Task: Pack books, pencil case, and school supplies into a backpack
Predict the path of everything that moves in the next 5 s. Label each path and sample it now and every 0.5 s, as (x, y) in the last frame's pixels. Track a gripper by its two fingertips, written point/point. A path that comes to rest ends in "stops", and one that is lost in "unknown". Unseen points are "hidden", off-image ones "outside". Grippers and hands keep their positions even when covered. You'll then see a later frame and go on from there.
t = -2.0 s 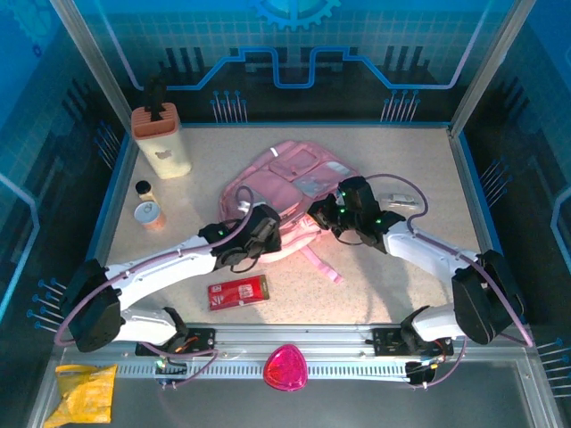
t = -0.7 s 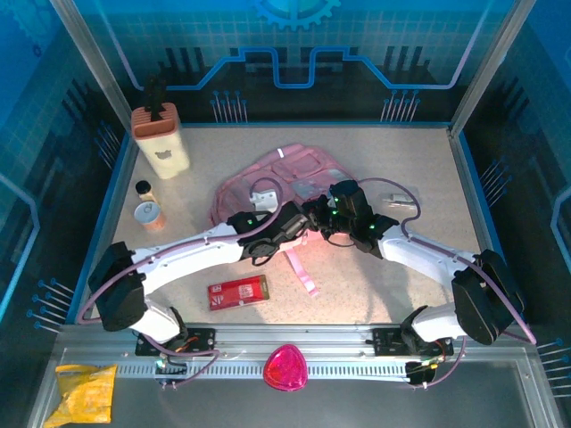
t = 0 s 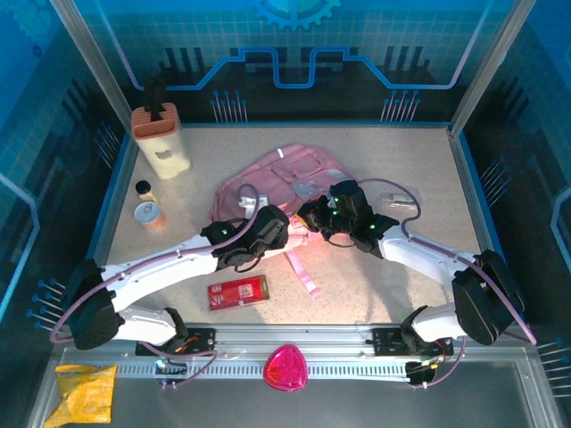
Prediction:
pink backpack: (282, 200) (282, 199) (280, 200) (273, 201) (269, 202) (269, 202) (273, 202) (281, 200) stops
robot's left gripper: (263, 228)/(279, 227) (277, 225)/(287, 224) (276, 222)/(280, 222) (249, 236)/(251, 236) (256, 235)/(258, 235) (262, 237)/(264, 237) (276, 235)/(278, 235) (238, 237)/(241, 237) (263, 236)/(264, 236) stops
robot's right gripper: (297, 210)/(298, 211) (298, 210)/(298, 211) (296, 209)/(296, 209) (305, 199)/(305, 200) (292, 216)/(301, 231) (295, 223)/(295, 224) (298, 219)/(298, 220) (311, 215)/(311, 215) (322, 177)/(328, 186) (292, 225)/(301, 234) (286, 220)/(294, 229)

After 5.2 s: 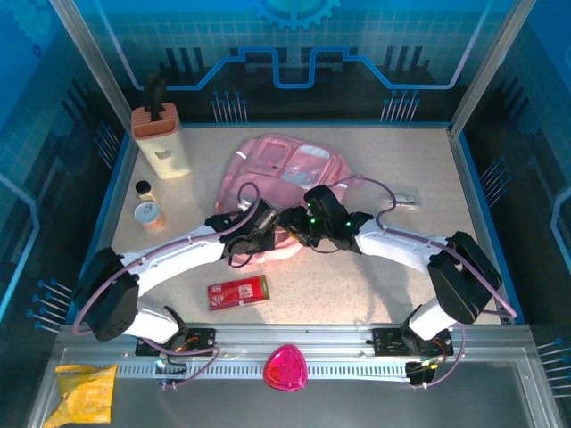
robot's left gripper: (263, 236)/(263, 236) (257, 234)/(257, 234) (259, 234)/(259, 234) (259, 234)/(259, 234) (258, 233)/(262, 233) (258, 231)/(258, 231) (232, 224)/(233, 224) (273, 230)/(273, 230) (277, 230)/(277, 230) (255, 225)/(255, 225) (223, 211)/(223, 211)
robot's right gripper: (280, 220)/(290, 229) (273, 224)/(280, 231) (274, 218)/(283, 227) (281, 216)/(283, 219) (281, 215)/(281, 215) (280, 213)/(280, 213) (293, 205)/(293, 206) (312, 167)/(322, 179) (290, 200)/(299, 210) (294, 199)/(295, 200) (304, 207)/(304, 208)

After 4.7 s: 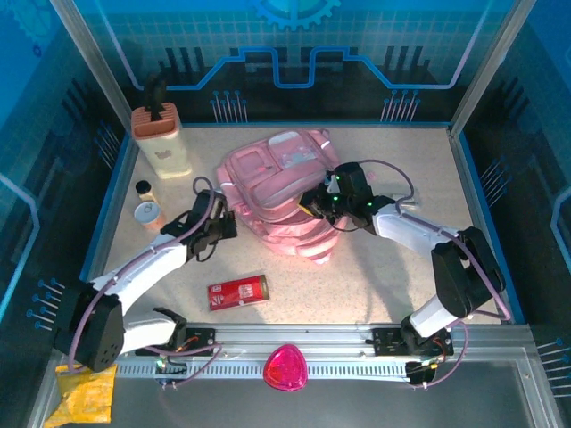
robot's left gripper: (229, 220)/(230, 220) (235, 209)/(237, 209) (258, 221)/(269, 227) (269, 226)/(281, 235) (278, 223)/(279, 223) (266, 216)/(267, 216) (247, 203)/(247, 203) (229, 223)/(240, 221) (213, 261)/(229, 253) (192, 293)/(208, 282) (200, 294)/(205, 290)
robot's right gripper: (299, 201)/(300, 202) (302, 206)/(303, 207) (307, 196)/(308, 197) (310, 191)/(310, 192) (310, 187)/(311, 189) (313, 185)/(313, 186) (310, 194)/(310, 195) (320, 220)/(335, 227) (316, 257)/(339, 260) (268, 289)/(290, 287) (256, 285)/(278, 283)

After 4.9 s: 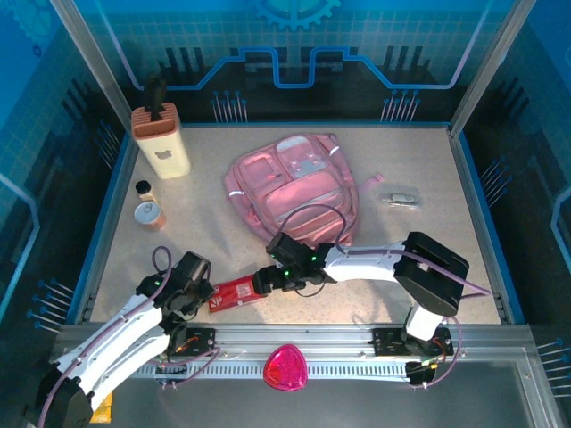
flat red package: (236, 292) (235, 292) (236, 289) (240, 283) (264, 263) (328, 223) (342, 225) (356, 227) (357, 225) (315, 205) (294, 191)
robot's left gripper: (200, 294)/(206, 290) (202, 294)/(205, 291) (203, 293)/(206, 291) (208, 289)/(211, 287) (215, 263)/(226, 256) (261, 209)/(279, 217) (301, 210)/(317, 228) (311, 203)/(311, 203) (304, 182)/(304, 182) (296, 165)/(296, 165) (279, 164)/(279, 164)
robot's right gripper: (257, 284)/(279, 283) (243, 285)/(264, 285) (246, 282)/(258, 282) (249, 282)/(254, 282) (270, 263)/(271, 263) (354, 224)/(355, 224) (377, 222)/(377, 222) (384, 227)/(384, 227) (377, 232)/(377, 233) (331, 207)/(332, 208) (312, 185)/(316, 187)

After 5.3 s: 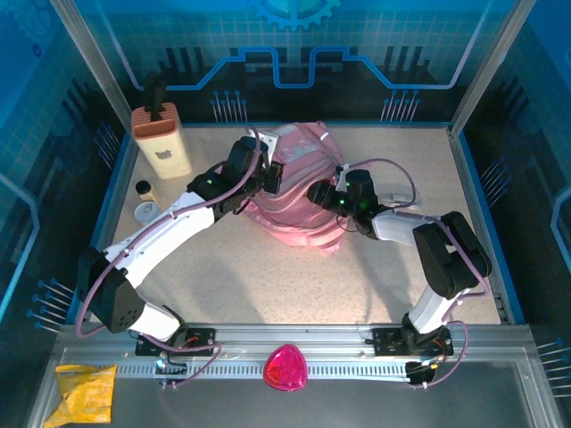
pink backpack: (292, 184) (291, 184) (290, 184) (289, 184) (288, 182) (285, 178) (286, 178) (289, 182) (297, 195) (299, 200) (295, 201)
flat red package: (291, 192) (294, 196) (294, 197) (294, 197) (294, 196) (294, 193) (294, 193) (298, 196) (307, 206) (296, 208) hidden
robot's left gripper: (274, 164)/(274, 164) (273, 169)/(273, 169) (261, 176)/(269, 176) (247, 203)/(257, 198) (294, 205)/(310, 213) (291, 187)/(303, 195) (295, 187)/(310, 201) (304, 184)/(304, 185) (302, 179)/(302, 179) (303, 182)/(304, 182) (246, 208)/(263, 205)
robot's right gripper: (310, 187)/(319, 192) (322, 199)/(334, 203) (319, 204)/(330, 207) (326, 204)/(343, 209) (318, 187)/(332, 195) (318, 176)/(329, 185) (328, 186)/(340, 197) (341, 195)/(350, 203) (331, 209)/(336, 213) (317, 196)/(323, 201) (341, 221)/(353, 226)

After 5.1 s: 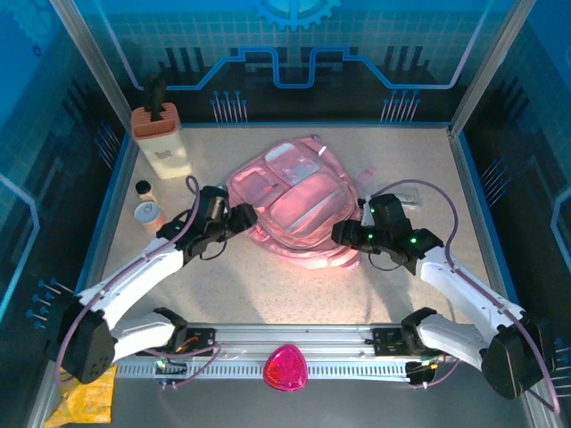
robot's left gripper: (237, 218)/(253, 212) (245, 219)/(254, 211) (258, 204)/(258, 203) (272, 213)/(273, 212) (277, 224)/(277, 223) (279, 227)/(279, 226) (279, 228)/(279, 227) (278, 227)/(278, 227) (275, 224)/(276, 224) (269, 223)/(269, 222) (268, 223)/(269, 223)
robot's right gripper: (335, 229)/(348, 233) (330, 234)/(344, 238) (330, 234)/(344, 238) (294, 247)/(312, 245) (301, 237)/(318, 233) (287, 244)/(297, 238) (285, 241)/(295, 235) (285, 234)/(290, 231) (293, 233)/(294, 233) (320, 232)/(320, 232) (298, 242)/(304, 239)

